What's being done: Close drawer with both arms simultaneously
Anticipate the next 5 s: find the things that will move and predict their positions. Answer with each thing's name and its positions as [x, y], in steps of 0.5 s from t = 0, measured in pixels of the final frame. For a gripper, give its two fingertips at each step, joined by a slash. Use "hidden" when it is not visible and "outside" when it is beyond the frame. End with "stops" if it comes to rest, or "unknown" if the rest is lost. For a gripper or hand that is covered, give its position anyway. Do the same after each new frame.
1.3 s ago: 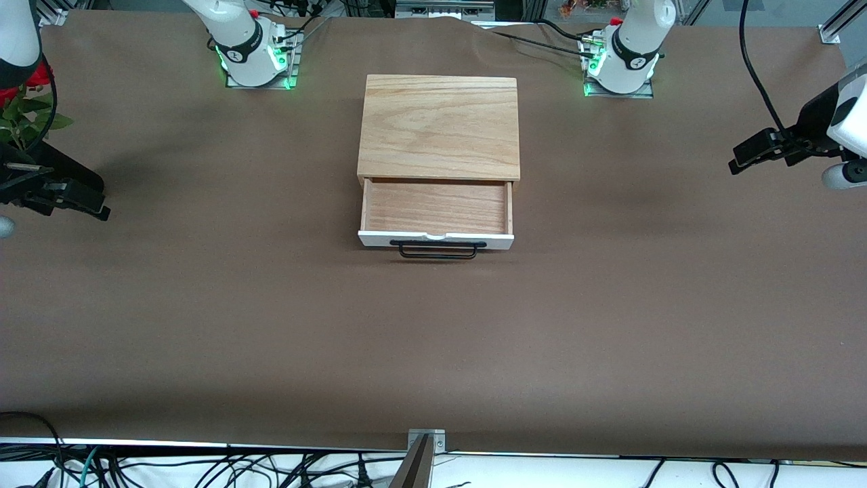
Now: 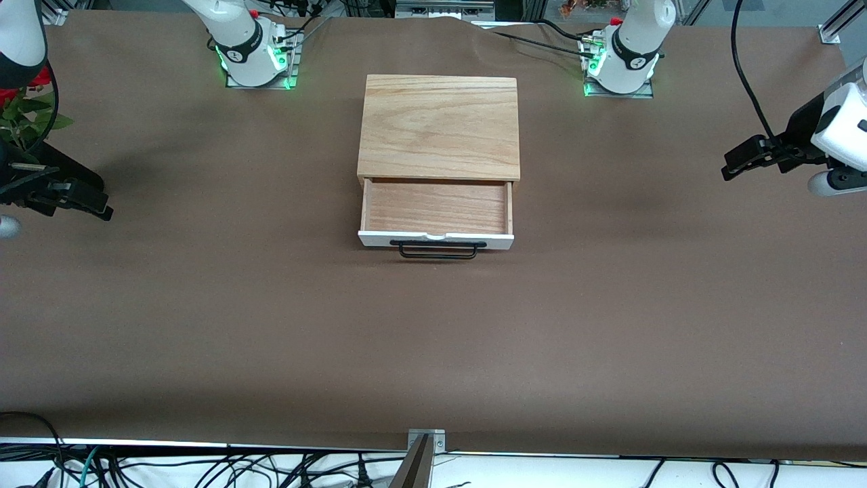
wooden drawer with white front: [436, 213] [436, 213] [436, 213] [436, 213] [436, 213] [436, 213] [436, 213] [436, 213] [436, 210] [436, 204] [436, 194]
robot's left gripper: [724, 175]/[776, 168] [700, 186]/[751, 180] [628, 203]/[664, 200] [564, 245]/[594, 241] [502, 252]/[532, 250] [474, 269]/[507, 270] [466, 261]/[500, 263] [467, 247]/[500, 249] [470, 243]/[503, 245] [470, 237]/[503, 239] [467, 229]/[501, 229]
robot's right gripper: [57, 213]/[109, 217] [57, 213]/[109, 217] [57, 213]/[109, 217] [57, 213]/[109, 217] [101, 229]/[151, 230] [186, 258]/[230, 253] [270, 264]/[310, 255] [329, 263]/[366, 252] [350, 259]/[385, 246] [365, 251]/[400, 237] [373, 237]/[407, 221]

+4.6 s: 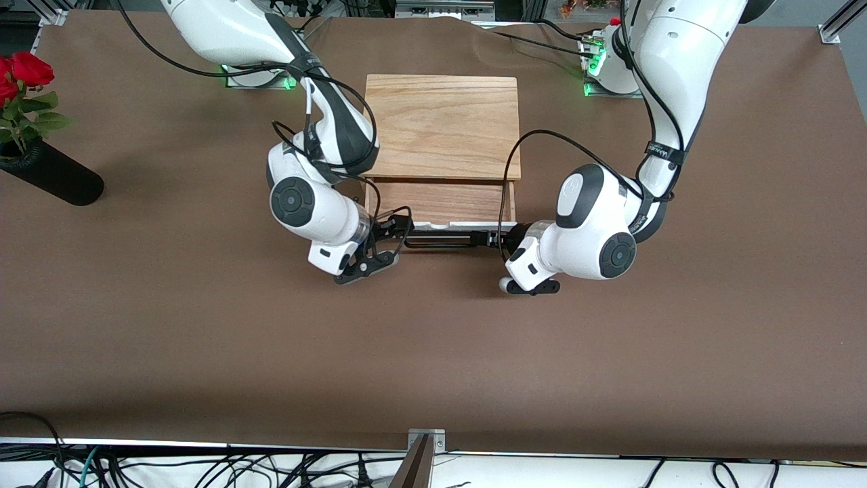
wooden drawer with white front: [436, 203] [436, 193] [437, 187] [438, 180] [438, 169] [438, 159] stops
robot's left gripper: [470, 235]/[503, 237] [466, 227]/[500, 228] [462, 221]/[497, 221] [463, 216]/[498, 216] [482, 205]/[505, 205] [472, 189]/[507, 190] [475, 189]/[510, 189] [540, 217]/[576, 215] [635, 225]/[675, 232] [713, 190]/[767, 196] [729, 168]/[788, 171]
robot's right gripper: [367, 250]/[402, 235] [372, 234]/[406, 219] [370, 225]/[404, 210] [370, 220]/[404, 205] [366, 204]/[399, 189] [360, 198]/[393, 183] [355, 198]/[388, 183] [352, 203]/[386, 188] [317, 253]/[355, 239] [230, 286]/[274, 280] [136, 283]/[187, 282]

